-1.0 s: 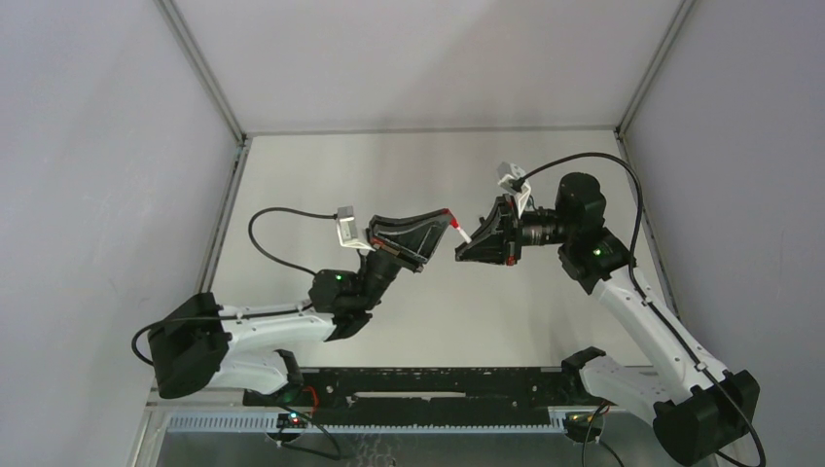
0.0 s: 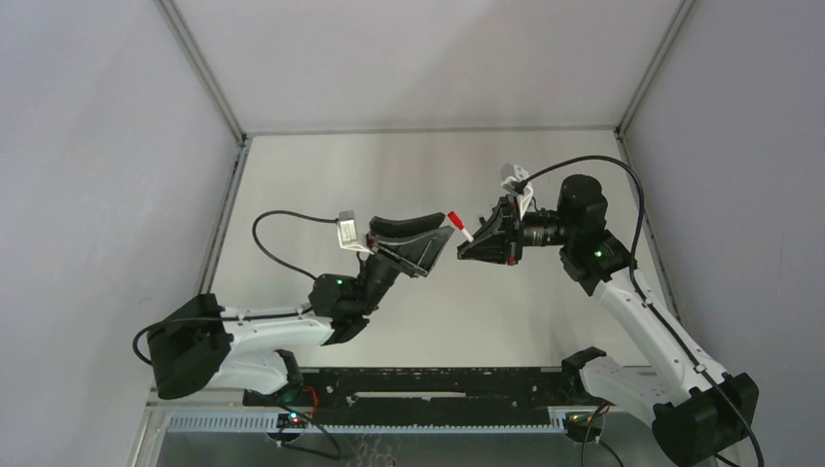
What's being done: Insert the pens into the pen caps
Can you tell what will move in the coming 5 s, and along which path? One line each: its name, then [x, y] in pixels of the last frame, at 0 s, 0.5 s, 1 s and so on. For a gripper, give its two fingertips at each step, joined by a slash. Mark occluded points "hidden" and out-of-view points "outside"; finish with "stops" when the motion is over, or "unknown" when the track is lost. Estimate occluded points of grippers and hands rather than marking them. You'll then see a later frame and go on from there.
white pen with red cap: [465, 233] [465, 245] [463, 251] [463, 250] [463, 249] [469, 248] [474, 251] [471, 253] [464, 250] [479, 232] [500, 213]
robot's left gripper: [440, 214]/[447, 227] [414, 215]/[430, 231] [437, 218]/[454, 229] [445, 222]/[456, 229] [454, 227]/[456, 229] [467, 225]/[469, 226] [472, 236]/[475, 237] [460, 243]/[462, 245] [433, 235]/[447, 248] [380, 234]/[413, 248] [350, 239]/[388, 246]
robot's right gripper: [460, 253]/[460, 251] [460, 263]/[460, 261] [456, 268]/[456, 266] [455, 267]/[455, 265] [455, 266]/[455, 264] [460, 264]/[460, 262] [465, 274]/[464, 273] [458, 283]/[458, 281] [453, 277]/[453, 275] [473, 246]/[474, 244] [501, 232]/[503, 232]

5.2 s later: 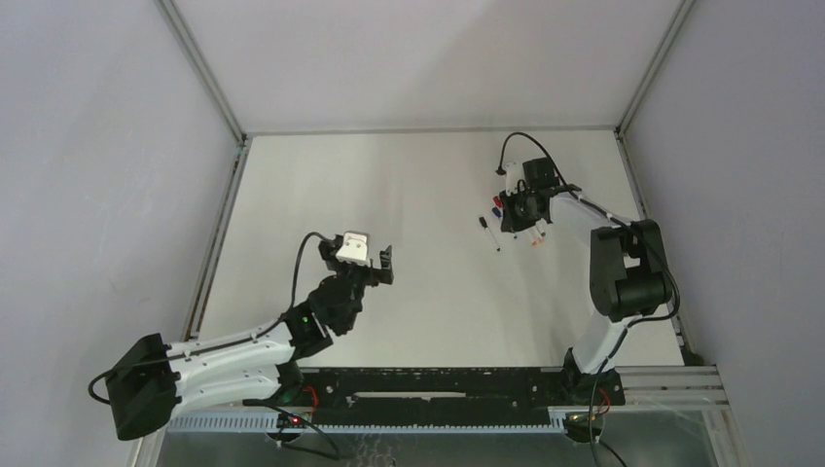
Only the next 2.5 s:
white pen with red cap: [503, 212] [501, 221] [500, 230] stops
robot's left gripper: [350, 239]/[388, 245] [351, 239]/[389, 246] [351, 239]/[389, 246] [342, 240]/[381, 245] [304, 215]/[340, 213] [289, 178]/[325, 183]
robot's right gripper: [502, 228]/[504, 228] [501, 238]/[504, 238] [501, 237]/[506, 235] [520, 214]/[526, 212] [577, 180]/[611, 173] [609, 149]/[660, 138]

